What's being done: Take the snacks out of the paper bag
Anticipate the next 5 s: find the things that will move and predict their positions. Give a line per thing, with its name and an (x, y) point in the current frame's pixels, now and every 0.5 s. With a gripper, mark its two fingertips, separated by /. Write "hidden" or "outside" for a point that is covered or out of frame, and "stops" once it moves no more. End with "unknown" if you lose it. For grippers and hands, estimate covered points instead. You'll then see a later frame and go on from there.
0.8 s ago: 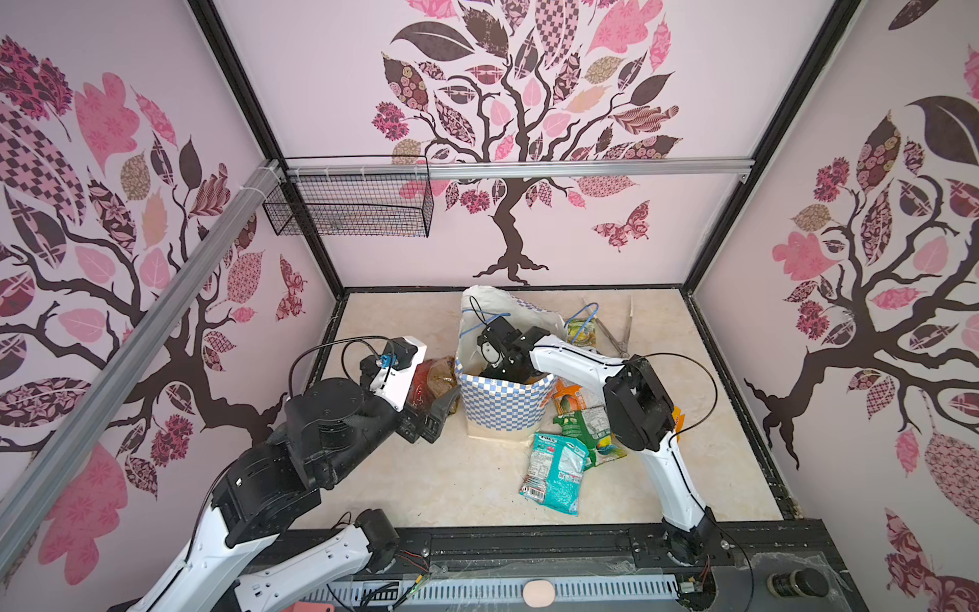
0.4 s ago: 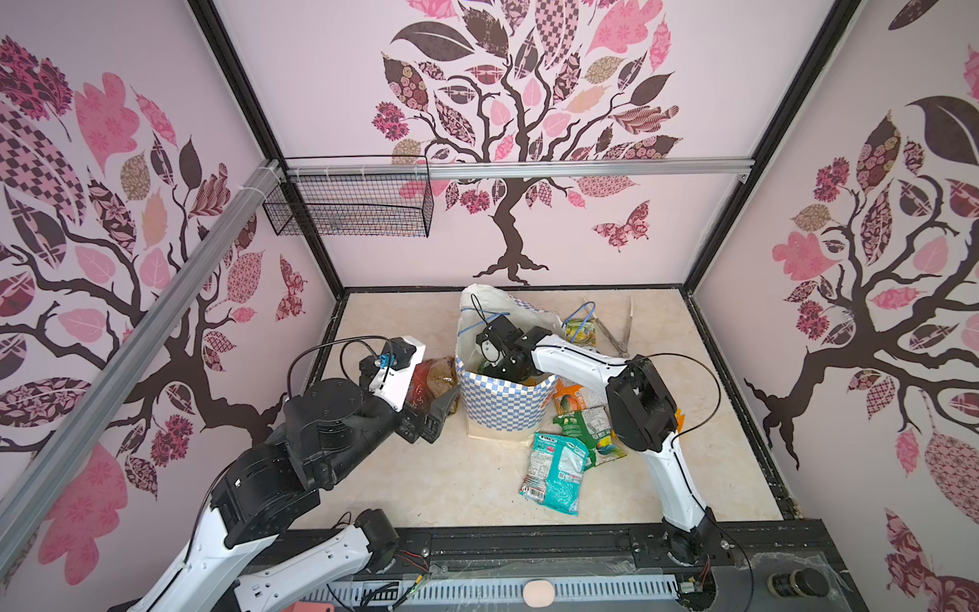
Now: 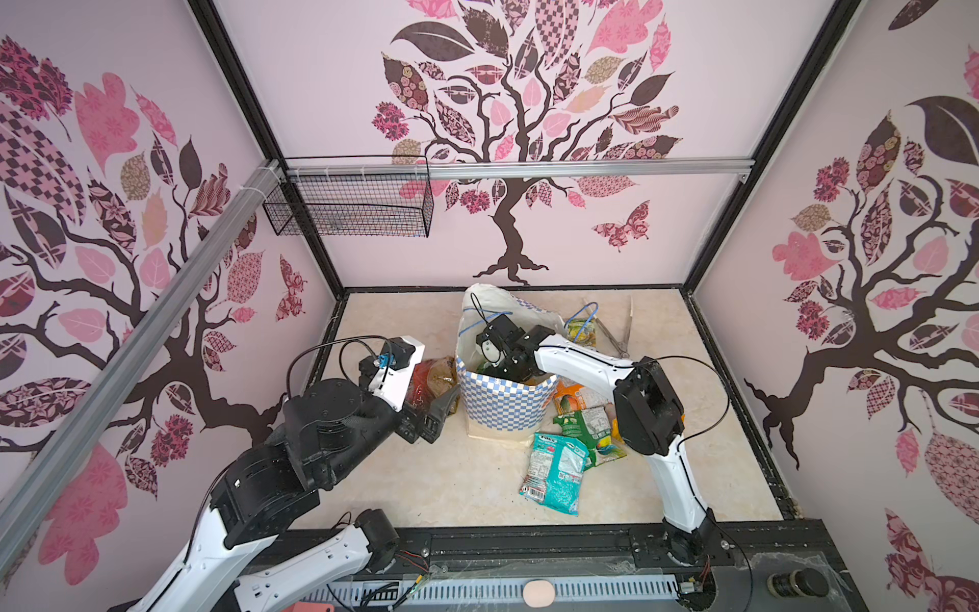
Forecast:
yellow snack bag: (511, 379) (501, 377) (495, 374) (493, 366) (495, 354) (501, 341) (505, 335) (506, 329) (504, 333) (469, 411) (457, 447)
green Fox's candy packet: hidden (494, 363) (492, 360) (492, 344) (498, 325) (504, 306) (509, 298) (511, 288) (508, 288) (455, 356) (439, 396)
robot's left gripper: (413, 357)/(458, 387) (413, 357)/(459, 387) (412, 358)/(457, 388) (414, 359)/(459, 389) (415, 359)/(460, 389) (416, 359)/(461, 390) (416, 360)/(460, 390) (409, 365)/(453, 395) (392, 381)/(437, 406) (354, 409)/(403, 424) (333, 420)/(385, 430)
robot's right gripper: (493, 386)/(495, 385) (494, 376)/(495, 376) (490, 371)/(492, 370) (492, 359)/(494, 358) (495, 344)/(496, 343) (507, 320)/(509, 320) (512, 317)/(513, 316) (515, 310)/(517, 309) (514, 312)/(515, 312) (475, 382)/(475, 381) (448, 428)/(449, 427)

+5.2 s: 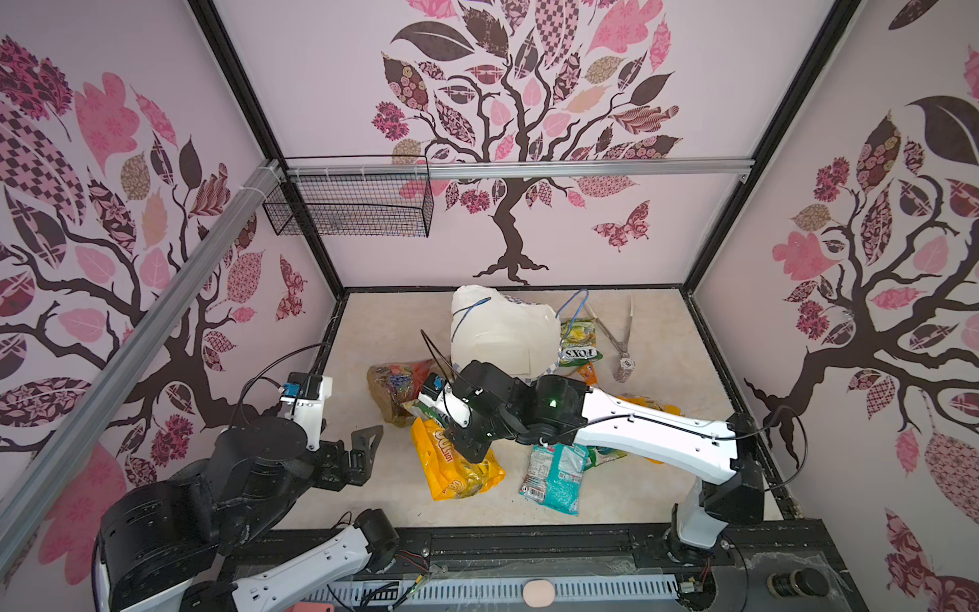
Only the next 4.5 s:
robot's left gripper: (328, 420)/(381, 429) (312, 417)/(368, 423) (299, 415)/(357, 417) (293, 400)/(353, 402) (291, 384)/(354, 386) (299, 376)/(361, 377) (323, 363)/(381, 358) (342, 368)/(383, 357) (353, 380)/(388, 367) (376, 368)/(411, 364)
robot's right gripper: (445, 436)/(446, 434) (448, 438)/(449, 437) (446, 432)/(448, 430) (431, 434)/(446, 417) (438, 387)/(463, 359) (536, 326)/(582, 305) (659, 324)/(697, 343) (642, 372)/(680, 386) (634, 375)/(672, 383) (634, 361)/(672, 369)

